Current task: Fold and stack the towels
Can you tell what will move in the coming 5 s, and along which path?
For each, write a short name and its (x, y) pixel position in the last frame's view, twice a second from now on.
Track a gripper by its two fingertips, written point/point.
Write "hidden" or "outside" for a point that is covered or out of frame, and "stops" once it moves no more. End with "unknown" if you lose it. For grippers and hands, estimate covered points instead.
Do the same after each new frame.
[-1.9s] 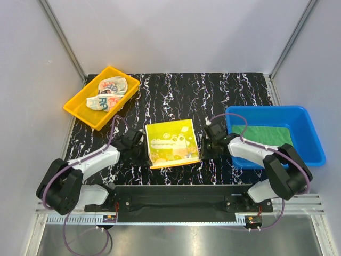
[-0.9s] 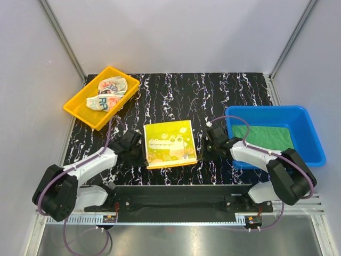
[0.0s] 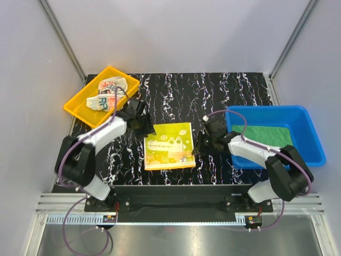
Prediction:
yellow crocodile towel: (169, 146) (169, 146) (169, 146) (169, 145) (169, 145) (169, 145) (169, 145) (169, 145) (170, 144) (172, 142) (175, 140)
robot's left gripper: (148, 136)/(155, 134) (150, 128)/(157, 126) (149, 127)/(156, 125) (148, 128)/(155, 126) (148, 126)/(156, 124) (146, 118)/(155, 118) (141, 115)/(150, 116) (142, 122)/(150, 124) (143, 122)/(150, 124) (149, 124)/(149, 124) (151, 120)/(151, 120)
robot's right gripper: (193, 154)/(194, 154) (194, 152)/(195, 153) (179, 126)/(179, 126) (185, 126)/(186, 126) (190, 125)/(191, 125) (184, 124)/(188, 122) (189, 118)/(192, 117) (190, 124)/(193, 123) (188, 123)/(191, 122) (190, 122)/(190, 122) (193, 116)/(193, 116)

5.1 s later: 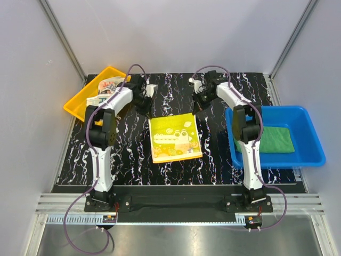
robot's left gripper: (151, 118)/(151, 118) (152, 111)/(152, 111) (152, 117)/(152, 117) (153, 131)/(153, 131) (154, 139)/(154, 139) (152, 143)/(152, 143) (153, 148)/(153, 148) (151, 146)/(155, 147) (152, 152)/(158, 151) (155, 137)/(162, 135) (147, 136)/(155, 133)
robot's right gripper: (193, 114)/(193, 114) (196, 109)/(196, 109) (201, 111)/(201, 111) (202, 129)/(202, 129) (202, 137)/(202, 137) (201, 139)/(201, 139) (202, 145)/(202, 145) (199, 141)/(200, 141) (201, 146)/(202, 146) (198, 134)/(199, 134) (198, 134)/(203, 133)

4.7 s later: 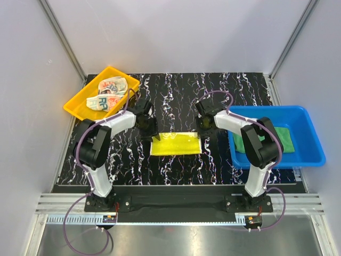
yellow crocodile towel: (176, 143) (176, 143) (175, 143) (173, 142) (179, 143) (199, 139) (227, 129) (246, 127) (255, 129) (258, 132) (259, 132)
robot's left gripper: (152, 140)/(159, 139) (145, 123)/(154, 121) (141, 124)/(150, 124) (140, 124)/(148, 123) (138, 124)/(147, 123) (138, 124)/(147, 123) (139, 124)/(148, 124) (141, 125)/(149, 124) (141, 125)/(149, 124) (138, 126)/(148, 125) (120, 99)/(130, 96)
robot's right gripper: (199, 137)/(201, 137) (193, 132)/(202, 132) (195, 145)/(203, 145) (193, 144)/(196, 144) (197, 146)/(197, 146) (212, 140)/(212, 140) (249, 126)/(249, 126) (274, 123)/(274, 123) (274, 125)/(274, 125) (274, 128)/(290, 132) (236, 104)/(254, 108)

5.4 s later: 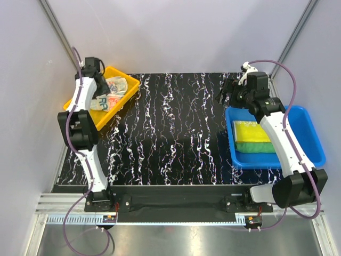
cream rabbit-print towel: (108, 94) (109, 93) (110, 75) (145, 146) (150, 156) (148, 152) (162, 156) (181, 163) stops
robot's left gripper: (96, 99)/(105, 95) (102, 105)/(102, 105) (116, 58)/(116, 58) (161, 151)/(161, 151) (147, 137)/(155, 135) (120, 142)/(127, 136) (123, 146)/(130, 140) (133, 156)/(140, 151) (135, 151)/(141, 146) (139, 148)/(140, 147) (140, 147)/(140, 147)
robot's right gripper: (216, 99)/(233, 101) (213, 100)/(229, 102) (213, 100)/(229, 102) (213, 110)/(228, 111) (180, 124)/(191, 123) (150, 144)/(158, 141) (178, 153)/(178, 153) (182, 140)/(187, 139) (170, 121)/(174, 120) (168, 121)/(172, 120) (167, 120)/(169, 119)

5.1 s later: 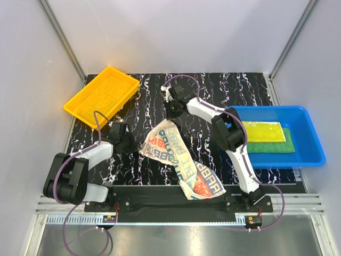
cream rabbit-print towel: (181, 162) (185, 161) (182, 122) (178, 83) (178, 105) (181, 127) (197, 142) (179, 122) (179, 116) (180, 122) (180, 125)
robot's left gripper: (140, 148)/(140, 148) (148, 127)/(148, 127) (156, 90)/(156, 90) (152, 52)/(152, 52) (148, 72)/(148, 72) (141, 97)/(141, 97) (160, 89)/(160, 89) (156, 75)/(156, 75) (155, 89)/(155, 89) (157, 98)/(157, 98) (155, 107)/(155, 107)
robot's right gripper: (168, 119)/(168, 119) (180, 118)/(180, 118) (205, 83)/(205, 83) (207, 51)/(207, 51) (208, 66)/(208, 66) (230, 101)/(230, 101) (213, 79)/(213, 79) (201, 78)/(201, 78) (200, 80)/(200, 80) (205, 97)/(205, 97) (202, 110)/(202, 110)

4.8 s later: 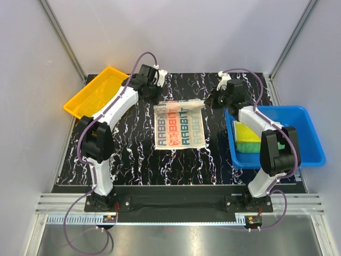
cream rabbit-print towel: (180, 124) (180, 126) (180, 127) (180, 128) (178, 129) stops
robot's left gripper: (157, 103)/(157, 103) (156, 114)/(156, 114) (157, 125)/(157, 125) (156, 137)/(161, 139) (147, 143)/(153, 143) (144, 136)/(150, 134) (149, 143)/(153, 142) (151, 143)/(154, 142) (152, 144)/(152, 144) stops
robot's right gripper: (205, 102)/(205, 102) (204, 113)/(204, 113) (206, 120)/(206, 120) (205, 128)/(209, 127) (195, 138)/(197, 138) (191, 143)/(193, 143) (198, 142)/(201, 142) (200, 145)/(201, 145) stops

